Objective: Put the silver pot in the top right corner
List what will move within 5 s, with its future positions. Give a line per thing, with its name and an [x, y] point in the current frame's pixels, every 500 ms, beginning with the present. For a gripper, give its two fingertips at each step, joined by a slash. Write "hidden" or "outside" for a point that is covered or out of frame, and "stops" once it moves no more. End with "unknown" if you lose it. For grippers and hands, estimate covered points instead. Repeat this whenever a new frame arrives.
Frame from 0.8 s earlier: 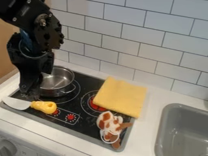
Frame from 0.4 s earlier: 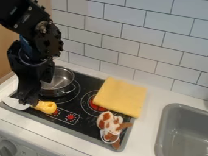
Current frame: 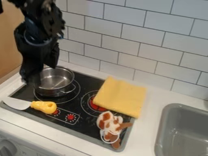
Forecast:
silver pot: [53, 81] [53, 81] [53, 81] [53, 81] [53, 82] [55, 82] [58, 85] [62, 83] [81, 74] [100, 65] [115, 72]
black robot gripper: [37, 88]/[54, 68] [47, 78]/[66, 64] [59, 69]/[79, 59] [66, 76]/[85, 67] [69, 82]/[88, 75] [71, 86]/[83, 82] [76, 86]/[80, 83] [80, 84]/[83, 81] [99, 75]/[103, 73] [118, 66]/[122, 64] [132, 73]/[136, 72]

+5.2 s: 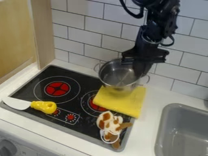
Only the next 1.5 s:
silver pot: [120, 77] [121, 83] [124, 85] [125, 86]
black robot gripper: [138, 78]/[142, 76] [139, 86]/[143, 84] [139, 88]/[148, 87] [133, 87]/[152, 87]

